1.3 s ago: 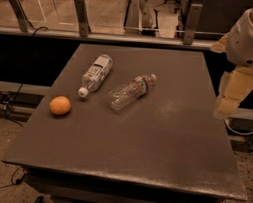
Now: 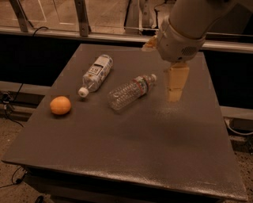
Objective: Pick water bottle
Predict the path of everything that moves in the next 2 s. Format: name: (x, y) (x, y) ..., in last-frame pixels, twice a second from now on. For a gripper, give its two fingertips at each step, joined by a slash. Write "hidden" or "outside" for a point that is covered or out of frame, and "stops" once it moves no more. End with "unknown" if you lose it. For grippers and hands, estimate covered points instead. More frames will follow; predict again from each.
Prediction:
clear water bottle with red-edged label: (131, 92) (131, 92) (131, 92) (133, 87) (136, 81)
robot gripper: (172, 101)/(143, 49) (151, 111)/(123, 65) (140, 113)/(119, 78) (138, 103)/(123, 76) (136, 94)/(127, 74)

